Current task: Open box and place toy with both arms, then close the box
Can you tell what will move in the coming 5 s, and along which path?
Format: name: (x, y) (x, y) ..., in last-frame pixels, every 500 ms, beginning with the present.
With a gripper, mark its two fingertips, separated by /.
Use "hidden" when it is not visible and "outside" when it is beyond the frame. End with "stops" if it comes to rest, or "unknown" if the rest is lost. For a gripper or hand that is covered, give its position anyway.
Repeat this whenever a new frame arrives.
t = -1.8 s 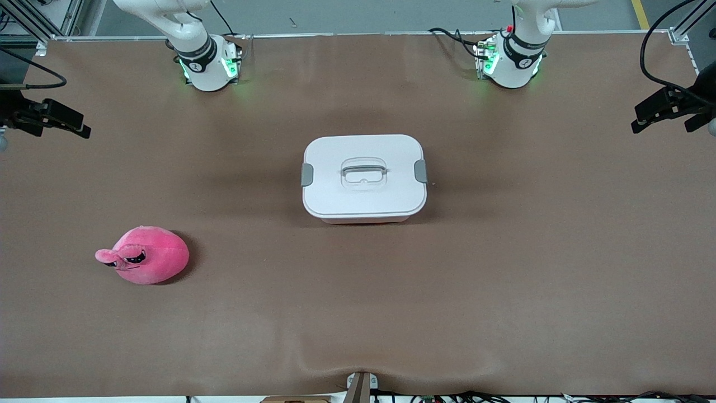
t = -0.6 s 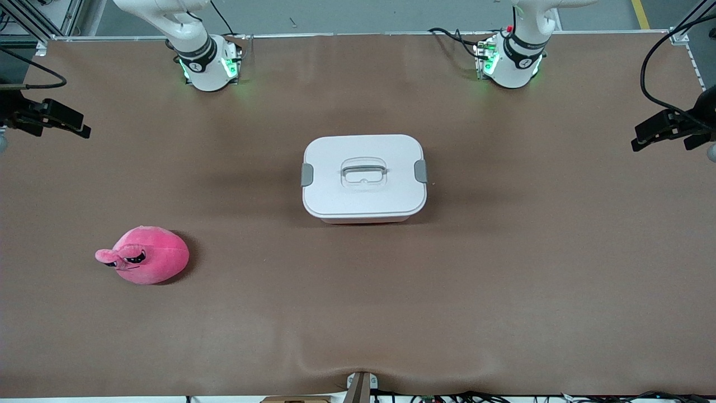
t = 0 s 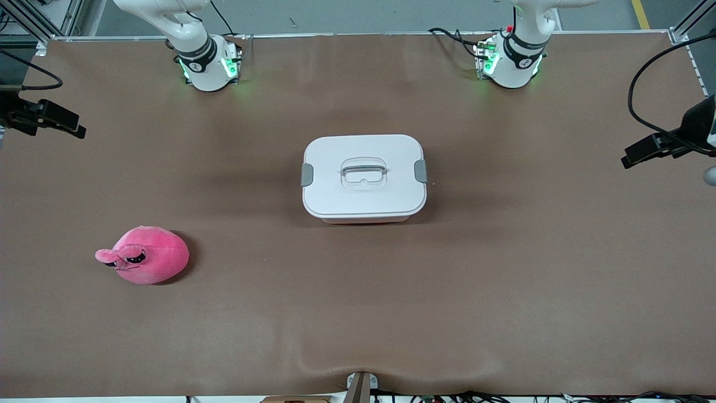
robot's left gripper: (626, 164)/(671, 155) (577, 172)/(616, 155) (540, 181)/(572, 158) (478, 175)/(503, 144) (424, 169)/(442, 136) (391, 169)/(398, 135) (375, 178)/(375, 145) (369, 181)/(368, 149) (368, 185)/(367, 157) (366, 181)/(365, 168) (365, 174)/(365, 172)
robot's right gripper: (38, 131)/(83, 134) (31, 138)/(77, 141) (13, 149)/(57, 156) (19, 160)/(62, 167) (28, 164)/(70, 170) (48, 180)/(89, 186) (80, 203)/(118, 206) (111, 216)/(148, 216) (112, 251)/(147, 236) (118, 259)/(151, 240) (118, 256)/(150, 239)

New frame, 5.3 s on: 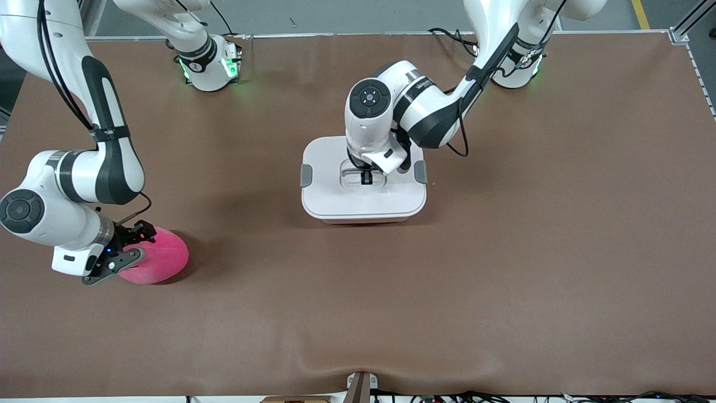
white box lid: (364, 177) (368, 172) (391, 180) (438, 187) (485, 193) (529, 199) (549, 201) (557, 204) (556, 204) (556, 204) (544, 201)
pink plush toy: (147, 255) (152, 255) (161, 262) (195, 246) (228, 230) (262, 213) (298, 182) (303, 167) (310, 165) (331, 167) (347, 173)
robot's left gripper: (365, 173)/(365, 170) (368, 166)/(368, 164) (392, 175)/(392, 173) (451, 188)/(451, 185) (497, 189)/(497, 186) (536, 196)/(536, 193) (558, 200)/(558, 197) (565, 201)/(565, 198) stops
robot's right gripper: (122, 255)/(150, 240) (136, 251)/(144, 247) (141, 257)/(145, 253) (135, 260)/(138, 255) (198, 225)/(199, 220) (262, 192)/(259, 188) (300, 157)/(297, 154) (311, 144)/(308, 141) (318, 142)/(316, 138) (331, 142)/(320, 129) (330, 142)/(312, 117)

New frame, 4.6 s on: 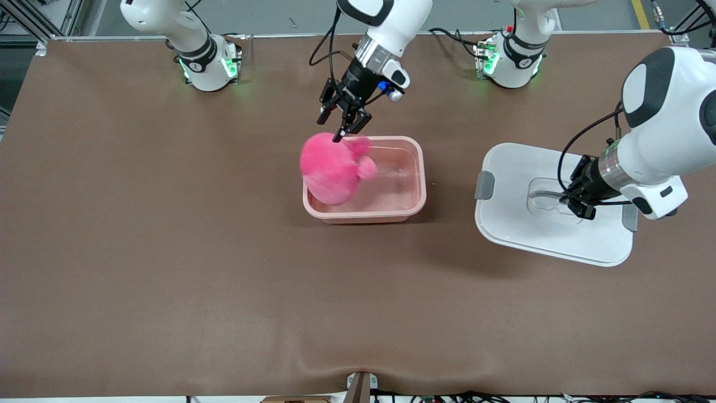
white box lid: (556, 204) (540, 200) (523, 197) (493, 190) (448, 180) (407, 175) (381, 175) (367, 174) stops
pink plush toy: (336, 168) (351, 175) (367, 182) (373, 185) (373, 185) hidden hidden hidden hidden hidden hidden
robot's left gripper: (564, 201)/(564, 198) (562, 200)/(562, 198) (543, 197)/(543, 194) (503, 186)/(503, 183) (454, 178)/(454, 175) (404, 168)/(404, 166) (382, 169)/(381, 167) (367, 166)/(366, 164) stops
robot's right gripper: (334, 141)/(320, 124) (320, 150)/(304, 123) (258, 186)/(263, 155) (159, 207)/(192, 180) (78, 199)/(125, 184) (39, 178)/(84, 174) (35, 149)/(80, 148) (35, 141)/(80, 141) (37, 141)/(82, 140) (33, 138)/(79, 137) (37, 133)/(82, 132)

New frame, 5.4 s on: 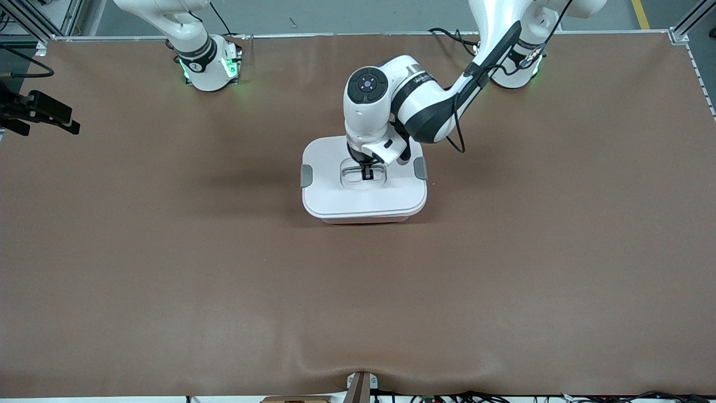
robot's left gripper: (365, 171)/(365, 169) (366, 172)/(365, 170) (365, 172)/(365, 170) (366, 177)/(366, 164) (372, 185)/(374, 154) (416, 198)/(426, 165) (466, 212)/(483, 179) (514, 216)/(535, 183) (525, 209)/(552, 179) (555, 212)/(588, 187) (553, 211)/(589, 189)
robot's right gripper: (31, 131)/(77, 130) (29, 131)/(76, 130) (33, 132)/(79, 131) (35, 132)/(81, 131) (33, 136)/(78, 135) (19, 137)/(61, 138) (28, 138)/(72, 139) stops

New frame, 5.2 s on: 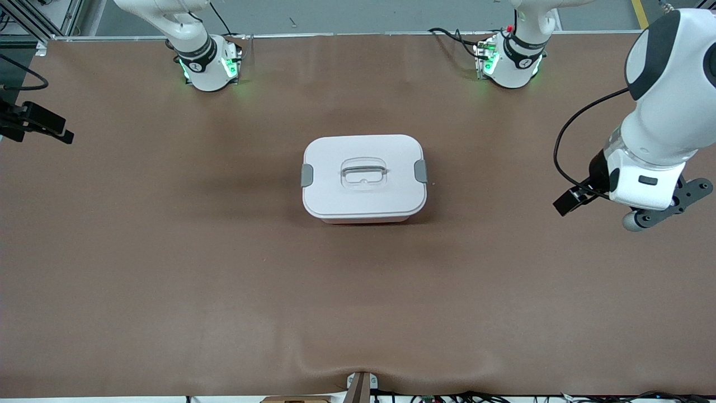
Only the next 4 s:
robot's left gripper: (562, 212)/(599, 190) (578, 209)/(621, 194) (601, 180)/(646, 165) (630, 151)/(679, 141) (624, 134)/(674, 128) stops

